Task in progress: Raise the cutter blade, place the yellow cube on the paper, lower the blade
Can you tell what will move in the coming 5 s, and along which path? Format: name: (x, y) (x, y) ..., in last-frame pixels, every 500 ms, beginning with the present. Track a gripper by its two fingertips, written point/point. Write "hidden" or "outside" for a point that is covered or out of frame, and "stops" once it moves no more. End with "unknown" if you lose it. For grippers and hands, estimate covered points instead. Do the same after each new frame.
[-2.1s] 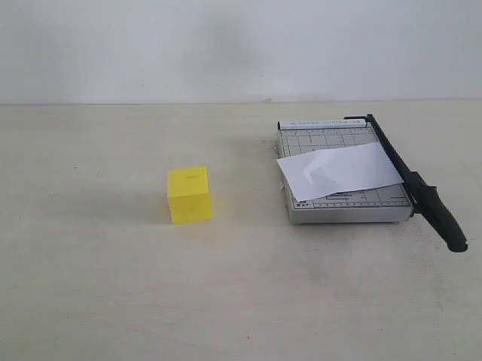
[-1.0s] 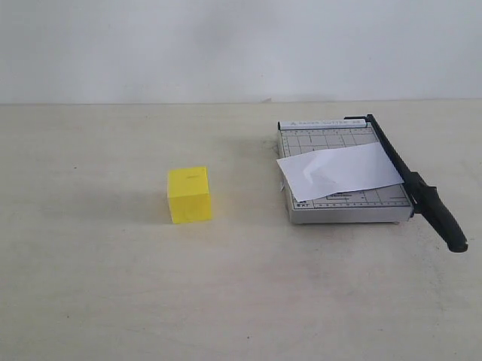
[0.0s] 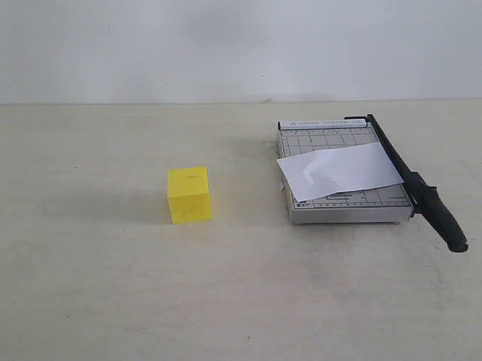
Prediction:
black cutter blade with handle: (422, 190) (422, 190) (422, 190) (422, 190) (422, 190) (423, 187) (426, 167) (429, 147) (429, 144) stops
robot's right gripper: outside outside (462, 190)/outside (436, 209)/outside (422, 227)/(471, 222) (431, 233)/(447, 232) (430, 191)/(449, 191) (430, 166)/(453, 163) (412, 150)/(453, 146) (426, 114)/(470, 106) outside

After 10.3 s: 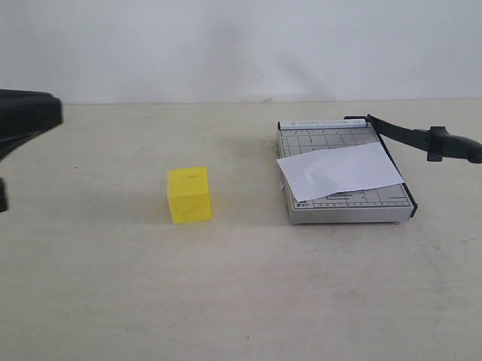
white paper sheet: (340, 171) (340, 171) (340, 171) (340, 171) (340, 171) (340, 171) (340, 171) (347, 172) (360, 173) (375, 174) (377, 174)
robot's left gripper: (64, 94)/(68, 97) (223, 133)/(226, 135) (290, 136)/(293, 138) (325, 149)/(327, 151) (330, 152)/(332, 154) (325, 161)/(327, 164) (332, 152)/(334, 155) (331, 165)/(333, 167) (358, 171)/(360, 174) (366, 165)/(367, 167) (367, 148)/(369, 150)

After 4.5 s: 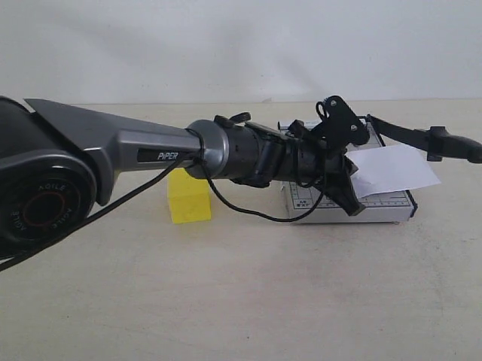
yellow cube: (189, 195) (189, 195) (189, 195) (189, 195) (189, 195) (189, 195) (189, 195) (189, 195) (213, 179) (278, 142) (351, 123)
robot's left gripper: (366, 165)/(367, 167) (367, 148)/(369, 150) (354, 116)/(356, 118) (235, 108)/(262, 124) (155, 120)/(214, 129) (156, 131)/(213, 134) (167, 161)/(221, 164) (171, 174)/(224, 176) (185, 179)/(227, 184) (275, 115)/(317, 137) (352, 94)/(389, 127)

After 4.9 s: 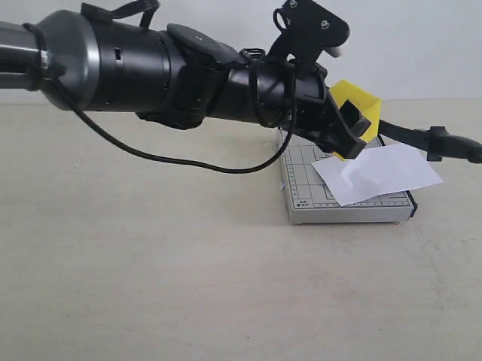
yellow cube: (347, 119) (364, 138) (369, 147) (367, 156) (363, 153) (359, 157) (356, 163) stops
robot's left gripper: (345, 91)/(383, 123) (364, 116)/(394, 151) (371, 124)/(399, 158) (369, 135)/(395, 169) (366, 131)/(394, 164) (359, 124)/(389, 155) (366, 129)/(399, 158) (370, 116)/(405, 144) (400, 97)/(402, 99) (309, 98)/(311, 100) (138, 129)/(142, 131)

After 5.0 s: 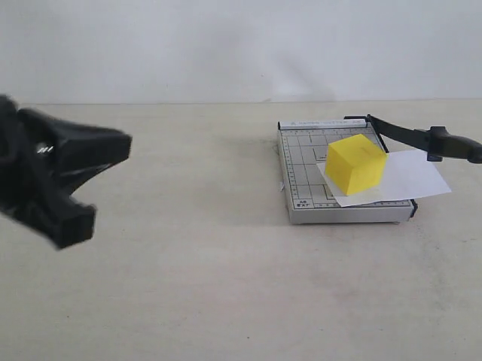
black cutter blade with handle: (429, 141) (429, 141) (429, 141) (429, 141) (429, 141) (429, 141) (429, 141) (429, 141) (429, 141) (429, 141) (427, 156)
robot's left gripper: (138, 129)/(142, 131) (17, 292)/(18, 296) outside outside outside outside outside outside stops
robot's right gripper: outside outside outside outside outside outside outside outside (453, 147)/outside (448, 153)/outside (453, 157)/(473, 155)

